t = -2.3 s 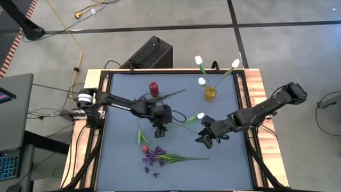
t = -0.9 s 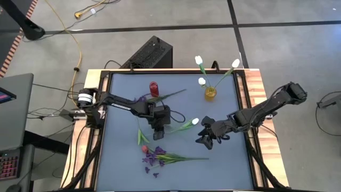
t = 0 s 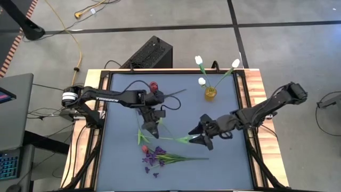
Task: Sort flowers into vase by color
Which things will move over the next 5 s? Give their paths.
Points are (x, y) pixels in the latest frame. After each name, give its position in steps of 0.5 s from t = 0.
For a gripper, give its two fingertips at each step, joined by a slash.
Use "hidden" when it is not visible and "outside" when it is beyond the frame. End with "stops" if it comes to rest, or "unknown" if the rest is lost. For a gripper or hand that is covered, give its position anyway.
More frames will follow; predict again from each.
white tulip: (169, 139) (178, 138) (193, 116) (195, 92) (187, 72) (179, 73) (179, 74) (179, 75) (181, 81) (191, 83) (208, 78)
robot's left gripper: (158, 138)/(158, 138) (160, 136)/(160, 136) (165, 120)/(165, 120) (177, 98)/(177, 99) (173, 92)/(173, 92) (169, 94)/(169, 94) (169, 96)/(169, 96) (170, 93)/(170, 93) (169, 93)/(169, 95) (157, 85)/(158, 93) (157, 85)/(159, 93)
robot's right gripper: (189, 141)/(189, 134) (195, 129)/(192, 120) (197, 117)/(195, 107) (187, 110)/(186, 97) (184, 102)/(184, 88) (173, 98)/(173, 85) (172, 94)/(172, 83) (172, 89)/(172, 85) (172, 89)/(172, 88) (195, 98)/(195, 98) (214, 88)/(214, 88)

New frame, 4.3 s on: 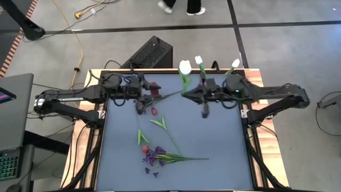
white tulip: (184, 85) (201, 80) (218, 75) (214, 71) (213, 74) (209, 77) (204, 80) stops
robot's left gripper: (161, 88)/(161, 95) (158, 86)/(159, 94) (157, 84)/(159, 92) (157, 84)/(159, 92) (157, 86)/(158, 93) (156, 88)/(158, 95) (156, 93)/(157, 101) (159, 117)/(157, 124) (163, 138)/(159, 145) (171, 134)/(169, 141) (170, 131)/(168, 137)
robot's right gripper: (182, 95)/(182, 95) (209, 95)/(209, 95) (215, 80)/(215, 80) (212, 76)/(212, 76) (210, 81)/(210, 81) (209, 83)/(211, 82) (210, 92)/(214, 88) (202, 120)/(204, 115) (196, 146)/(197, 142) (198, 158)/(198, 153) (194, 157)/(193, 151)

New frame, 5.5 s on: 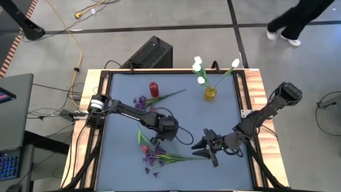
dark red tulip: (166, 130) (165, 130) (159, 126) (153, 130) (150, 131) (151, 130) (151, 132) stops
robot's left gripper: (168, 132)/(165, 135) (166, 130)/(166, 130) (170, 123)/(170, 123) (160, 130)/(160, 130) (160, 131)/(160, 131) (158, 131)/(158, 131) (161, 132)/(161, 132) (161, 134)/(161, 134) stops
robot's right gripper: (193, 154)/(192, 149) (192, 153)/(192, 148) (194, 146)/(194, 141) (188, 132)/(189, 126) (180, 136)/(181, 130) (180, 135)/(181, 130) (179, 132)/(180, 127) (179, 134)/(179, 128) (180, 136)/(180, 136) (181, 139)/(181, 134) (179, 137)/(180, 131)

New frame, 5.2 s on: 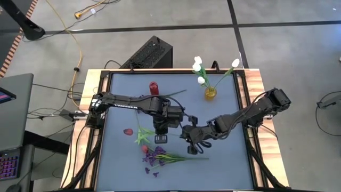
dark red tulip: (152, 133) (157, 138) (161, 143) (166, 146) (179, 133) (185, 117) (183, 108) (189, 101) (195, 94) (164, 70) (148, 59)
robot's left gripper: (163, 135)/(163, 135) (164, 137)/(163, 141) (183, 121)/(181, 127) (196, 117)/(193, 124) (201, 124)/(198, 132) (202, 124)/(197, 132) (205, 116)/(201, 125) (205, 113)/(204, 115) (198, 108)/(198, 108) (170, 82)/(170, 82) (154, 73)/(154, 73)
robot's right gripper: (180, 137)/(180, 135) (182, 141)/(182, 141) (190, 155)/(190, 155) (197, 152)/(197, 151) (199, 144)/(199, 143) (195, 127)/(195, 127) (196, 126)/(196, 125) (196, 120)/(196, 119) (194, 117)/(195, 109) (188, 118)/(191, 106) (176, 121)/(180, 111)

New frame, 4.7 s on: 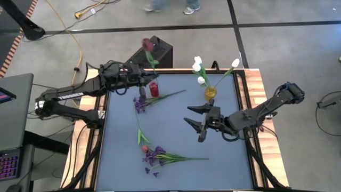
dark red tulip: (152, 61) (145, 58) (143, 57) (144, 58) (145, 59) (146, 60) (149, 63) (150, 66) (148, 70) (146, 74) (145, 76)
robot's left gripper: (159, 75)/(159, 75) (151, 71)/(151, 71) (151, 71)/(151, 71) (151, 70)/(151, 70) (151, 71)/(151, 71) (152, 72)/(152, 72) (154, 74)/(154, 74) (153, 76)/(154, 77) (151, 84)/(153, 88) (144, 87)/(147, 93) (137, 110)/(138, 116)
robot's right gripper: (184, 118)/(188, 107) (173, 122)/(177, 113) (173, 122)/(177, 112) (172, 123)/(176, 113) (172, 123)/(176, 113) (172, 123)/(176, 113) (172, 125)/(176, 114) (172, 124)/(175, 113) (177, 135)/(179, 124) (185, 146)/(187, 136) (183, 159)/(184, 149)

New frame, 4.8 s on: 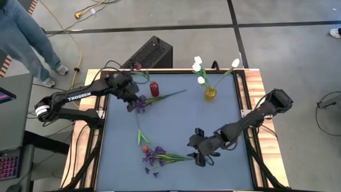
pinkish red tulip: (140, 130) (140, 130) (140, 130) (141, 130) (147, 126) (155, 106) (158, 77) (158, 75) (158, 80) (157, 84) (153, 77)
robot's left gripper: (140, 100)/(142, 105) (136, 117)/(135, 124) (141, 128)/(136, 133) (141, 131)/(137, 136) (147, 132)/(146, 132) (162, 108)/(162, 108) (162, 71)/(162, 71) (162, 66)/(162, 66) (164, 68)/(164, 68) (164, 83)/(164, 83) (156, 73)/(156, 73)
robot's right gripper: (187, 155)/(188, 145) (179, 162)/(180, 152) (177, 165)/(179, 155) (179, 168)/(180, 158) (185, 166)/(186, 156) (188, 159)/(189, 149) (191, 152)/(191, 143) (195, 149)/(196, 139) stops

